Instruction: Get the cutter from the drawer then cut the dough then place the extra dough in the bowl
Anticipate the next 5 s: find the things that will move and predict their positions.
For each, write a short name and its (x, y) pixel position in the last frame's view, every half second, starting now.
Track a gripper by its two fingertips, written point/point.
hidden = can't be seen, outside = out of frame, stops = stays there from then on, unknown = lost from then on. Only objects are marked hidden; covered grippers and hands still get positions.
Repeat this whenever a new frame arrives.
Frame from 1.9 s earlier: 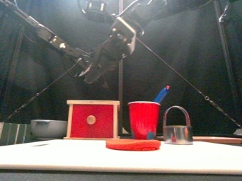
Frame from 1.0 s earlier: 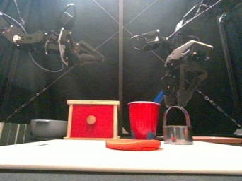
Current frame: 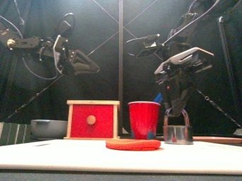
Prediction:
metal cutter with arched handle: (178, 128) (158, 121) (138, 113) (133, 115) (132, 119) stops
left gripper: (99, 68)/(98, 71) (97, 71)/(96, 73) (95, 74)/(94, 76) (94, 76)/(93, 79) (95, 78)/(94, 80) (98, 74)/(98, 80) (102, 71)/(102, 80) (107, 77)/(107, 87) (116, 92)/(114, 101) (126, 97)/(122, 106) (127, 101)/(123, 109)
right gripper: (172, 116)/(177, 116) (153, 107)/(157, 107) (133, 99)/(137, 99) (128, 101)/(131, 101) (128, 103)/(132, 103) (137, 95)/(140, 96) (146, 86)/(149, 90) (152, 94)/(157, 99) (146, 102)/(148, 106) (139, 98)/(141, 102) (137, 105)/(140, 109)

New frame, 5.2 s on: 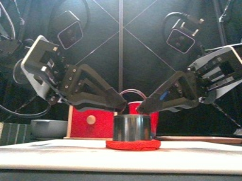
metal cutter with arched handle: (132, 119) (132, 122) (132, 125) (132, 126) (131, 126) (128, 125) (126, 124) (128, 124) (130, 123) stops
red-orange dough disc: (133, 145) (133, 145) (133, 147) (133, 147) (132, 147) (128, 147) (126, 146) (128, 146) (130, 145) stops
left gripper: (127, 103)/(123, 111) (128, 110)/(124, 115) (128, 118)/(125, 122) (129, 120)/(126, 124) (129, 120)/(125, 124) (128, 119)/(122, 123) (126, 118)/(119, 123) (118, 120)/(114, 124) (111, 122)/(108, 125) (109, 133)/(107, 135) (110, 139)/(107, 141)
right gripper: (137, 109)/(140, 113) (137, 112)/(139, 116) (135, 118)/(138, 121) (136, 121)/(139, 124) (134, 121)/(137, 124) (131, 120)/(136, 123) (128, 118)/(134, 122) (126, 115)/(131, 119) (123, 112)/(128, 115) (122, 105)/(126, 109) (122, 103)/(127, 107)

